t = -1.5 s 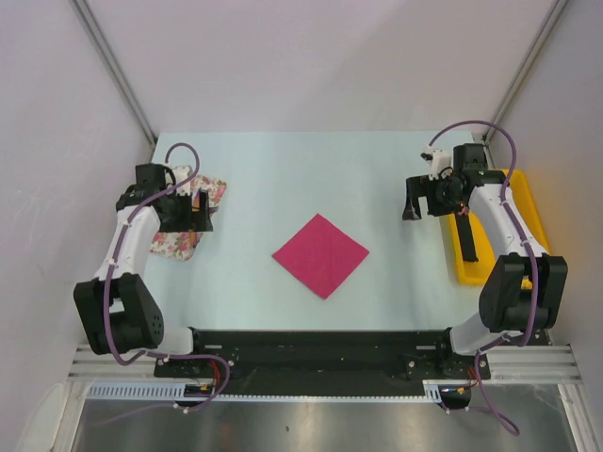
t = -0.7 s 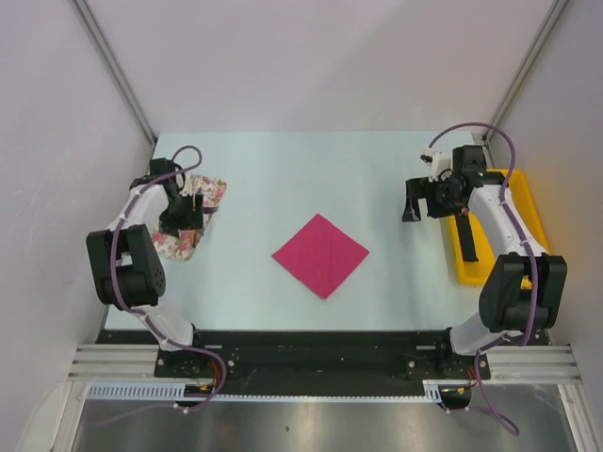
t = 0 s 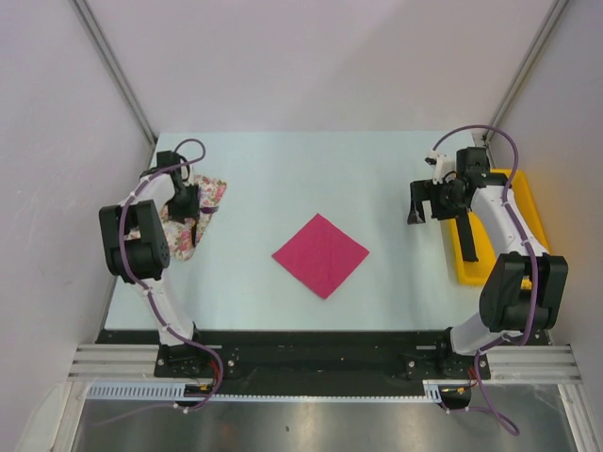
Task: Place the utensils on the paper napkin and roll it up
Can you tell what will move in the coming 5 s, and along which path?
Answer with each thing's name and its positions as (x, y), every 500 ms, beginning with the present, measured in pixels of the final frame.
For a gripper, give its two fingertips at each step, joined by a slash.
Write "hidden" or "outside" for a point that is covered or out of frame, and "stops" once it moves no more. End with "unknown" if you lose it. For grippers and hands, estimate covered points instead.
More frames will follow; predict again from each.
gold-bladed knife: (195, 216) (195, 216) (195, 216) (197, 219) (204, 218) (217, 219) (251, 225) (291, 233) (318, 238) stops
robot's left gripper: (185, 222)/(197, 221) (189, 223)/(196, 222) (195, 222)/(198, 222) (197, 226)/(197, 226) (204, 224)/(204, 224) (219, 224)/(219, 224) (261, 219)/(261, 219) (319, 234)/(319, 234) (320, 241)/(320, 241) (319, 243)/(319, 243) (315, 245)/(322, 245)
robot's right gripper: (409, 222)/(436, 218) (412, 223)/(440, 219) (414, 223)/(442, 220) (416, 222)/(444, 219) (416, 222)/(444, 219) (415, 222)/(443, 219) (416, 228)/(445, 227) (411, 236)/(439, 236) stops

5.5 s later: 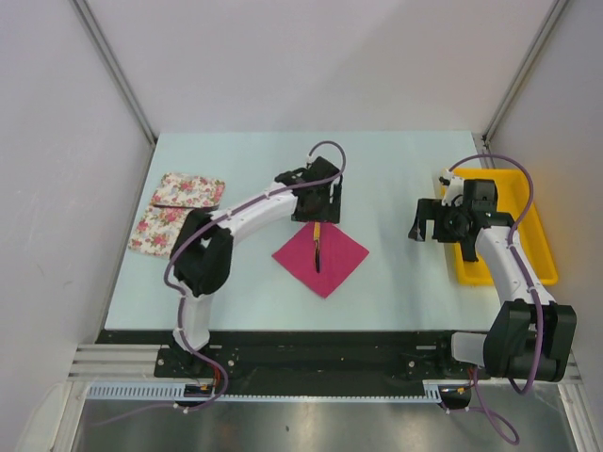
purple fork: (186, 207) (186, 207) (186, 207) (186, 207) (186, 207) (184, 199) (227, 200) (312, 236) (330, 237) stops
robot's left gripper: (307, 220)/(333, 221) (215, 170)/(240, 176) (179, 186)/(193, 202) (192, 192)/(198, 208) (195, 206)/(195, 208) (194, 202)/(194, 202) (236, 185)/(236, 185) (315, 226)/(315, 226) (330, 228)/(330, 228) (327, 228)/(327, 228) (324, 227)/(324, 227)
robot's right gripper: (410, 235)/(439, 236) (399, 227)/(426, 227) (395, 223)/(421, 221) (397, 224)/(424, 222) (399, 223)/(426, 221) (400, 222)/(427, 221) (400, 221)/(428, 220) (399, 226)/(426, 227) stops

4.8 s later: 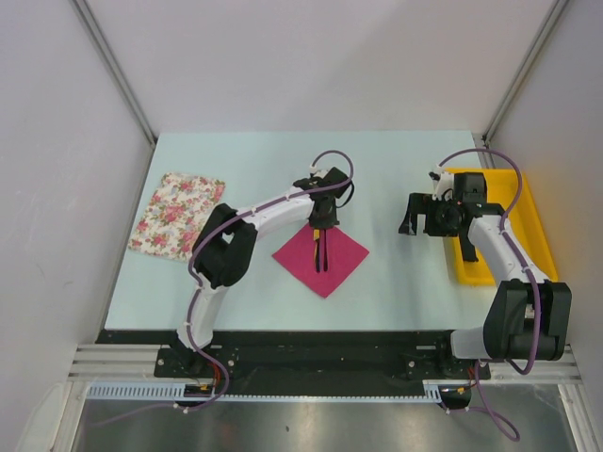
robot's left gripper: (325, 227)/(325, 227) (323, 229)/(324, 229) (321, 226)/(329, 225) (301, 209)/(322, 233) (323, 285)/(322, 305) (328, 291)/(326, 299) (330, 283)/(330, 283) (327, 250)/(327, 250) (327, 249)/(327, 249) (325, 250)/(325, 250) (316, 239)/(319, 248)
robot's right gripper: (400, 230)/(427, 231) (400, 231)/(427, 232) (399, 230)/(425, 232) (376, 228)/(398, 227) (351, 241)/(371, 242) (353, 241)/(367, 243) (355, 242)/(365, 243) (355, 242)/(362, 243) (347, 254)/(351, 255) (338, 264)/(340, 265) (339, 266)/(340, 267)

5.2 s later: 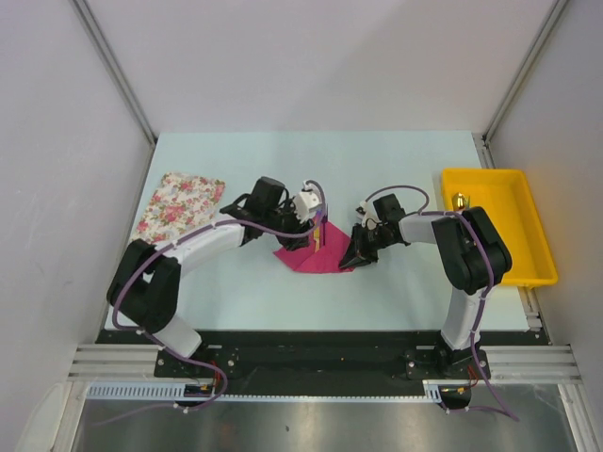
robot's left gripper: (303, 232)/(310, 245) (301, 258)/(309, 264) (306, 263)/(306, 263) (305, 264)/(305, 264) (305, 264)/(305, 264) (305, 264)/(305, 264) (305, 264)/(305, 264) (304, 249)/(305, 250) (310, 266)/(311, 266) stops

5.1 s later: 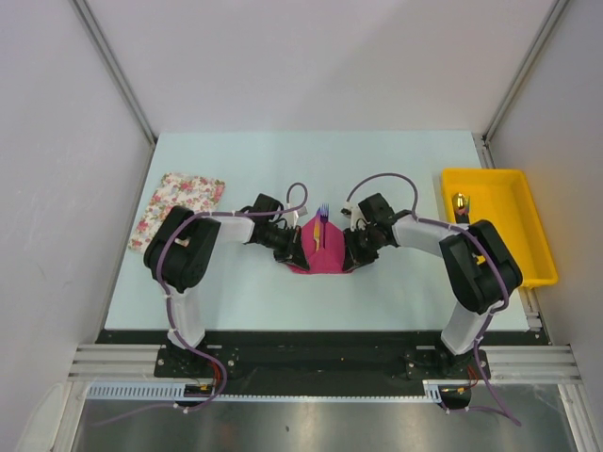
robot's left gripper: (309, 268)/(309, 268) (309, 268)/(309, 268) (309, 268)/(309, 268) (309, 268)/(309, 268) (309, 268)/(309, 268) (308, 268)/(308, 268) (316, 252)/(318, 252) (322, 256)/(324, 255) (326, 251)/(327, 250) stops
robot's right gripper: (344, 269)/(347, 269) (341, 253)/(344, 253) (330, 267)/(331, 267) (327, 266)/(328, 265) (326, 269)/(327, 269) (327, 271)/(328, 271) (327, 271)/(328, 271) (327, 271)/(328, 271) (327, 271)/(328, 271) (326, 267)/(328, 267) (327, 262)/(329, 262)

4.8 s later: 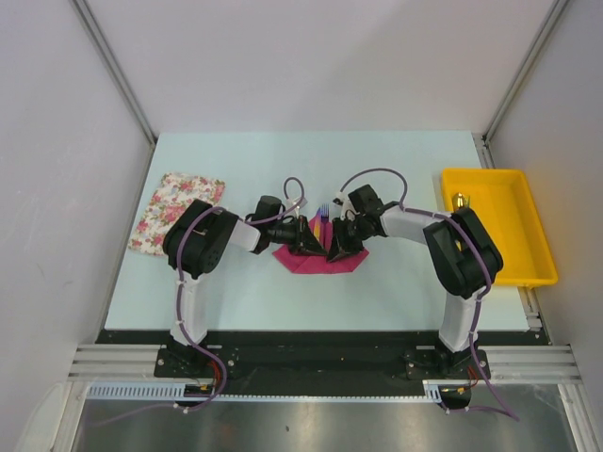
pink paper napkin: (320, 248) (320, 248) (320, 248) (318, 248) (314, 248) (319, 248) (314, 248) (310, 247) stops
robot's left gripper: (326, 253)/(327, 253) (326, 253)/(327, 253) (326, 253)/(327, 253) (326, 253)/(326, 252) (326, 253)/(326, 252) (326, 253)/(326, 252) (325, 253)/(326, 252) (325, 252)/(325, 251) (312, 245)/(314, 244) (303, 253)/(305, 251) (301, 254)/(303, 253)
robot's right gripper: (327, 260)/(329, 260) (328, 258)/(335, 259) (357, 250)/(376, 255) (343, 249)/(354, 255) (336, 255)/(342, 260) (338, 251)/(355, 258) (343, 256)/(343, 256) (327, 253)/(327, 253) (320, 251)/(320, 251) (313, 253)/(313, 253) (311, 255)/(311, 255)

